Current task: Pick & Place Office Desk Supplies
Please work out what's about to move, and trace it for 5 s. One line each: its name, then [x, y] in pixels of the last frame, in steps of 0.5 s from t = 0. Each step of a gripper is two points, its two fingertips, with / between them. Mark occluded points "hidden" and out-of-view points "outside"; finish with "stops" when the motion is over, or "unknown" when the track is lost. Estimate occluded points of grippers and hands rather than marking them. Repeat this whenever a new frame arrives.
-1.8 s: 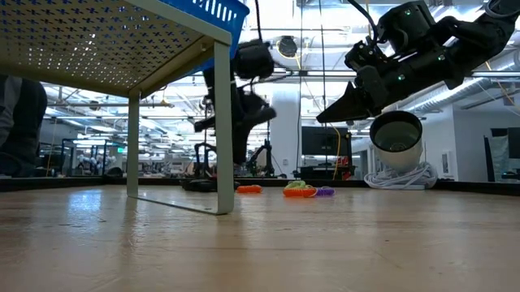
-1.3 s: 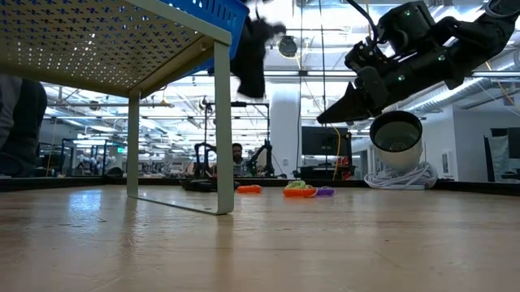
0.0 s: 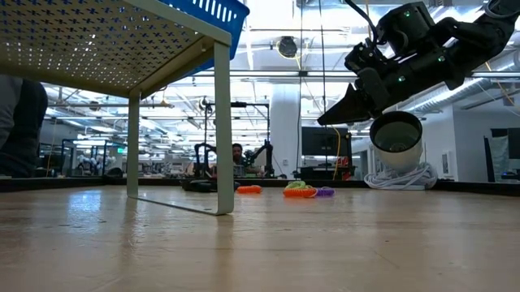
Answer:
robot's left gripper: outside outside outside outside outside [213, 92]/[226, 84] [210, 158]/[224, 154] [193, 165]/[208, 163] [194, 186]/[209, 185] [190, 186]/[206, 186] [190, 184]/[202, 184]

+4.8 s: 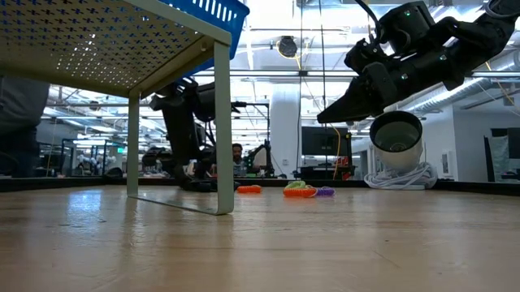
black cord bundle: [198, 184] [203, 184] [209, 184] [213, 183] stops
robot's left gripper: [188, 184]/[204, 184] [198, 184]/[200, 184] [216, 170]/[217, 170] [224, 139]/[224, 139] [224, 159]/[226, 158] [222, 181]/[225, 180] [215, 182]/[228, 181] [221, 182]/[222, 182] [212, 183]/[226, 182] [212, 184]/[225, 183] [217, 172]/[227, 171]

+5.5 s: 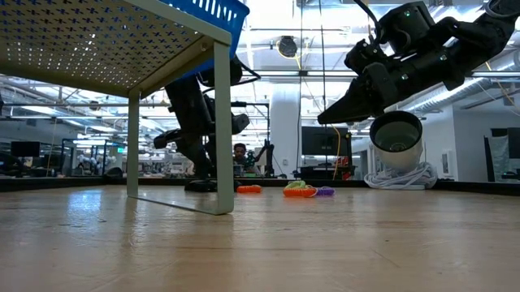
robot's left gripper: [217, 172]/[227, 171] [209, 174]/[227, 172] [215, 171]/[219, 171] [218, 171]/[218, 171] [234, 119]/[235, 119] outside outside outside outside outside outside

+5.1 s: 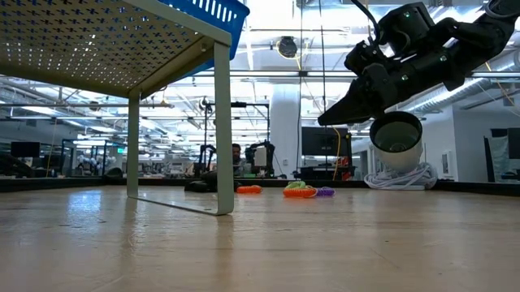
robot's left gripper: outside outside outside outside outside [231, 1]/outside [228, 112]/[243, 106] [224, 152]/[240, 150] [213, 174]/[229, 172] [213, 181]/[229, 177] [212, 183]/[215, 182]

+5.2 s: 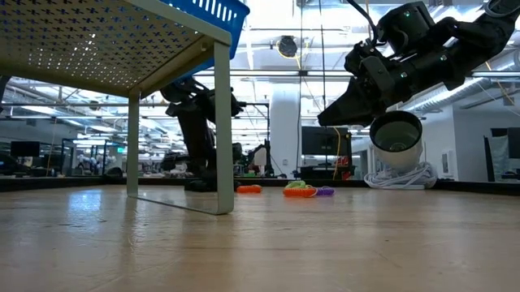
robot's left gripper: [216, 180]/[217, 180] [243, 120]/[244, 120] [253, 18]/[253, 17] outside outside outside outside [234, 42]/[248, 36] [247, 117]/[261, 115] [228, 163]/[243, 162] [218, 168]/[233, 168]

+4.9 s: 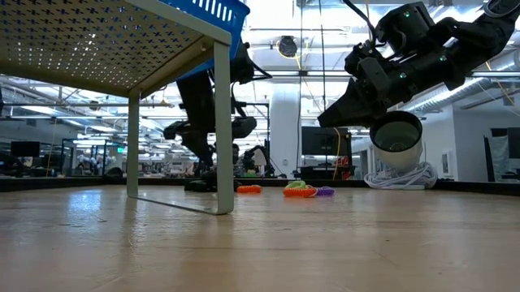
black cord bundle: [214, 178] [215, 179] [215, 179] [216, 179] [218, 156] [226, 110] hidden hidden hidden hidden hidden
robot's left gripper: [218, 165]/[233, 166] [215, 184]/[230, 186] [218, 180]/[233, 181] [219, 178]/[231, 179] [228, 175]/[228, 175] [238, 123]/[239, 122] [234, 25]/[236, 20] outside outside outside outside

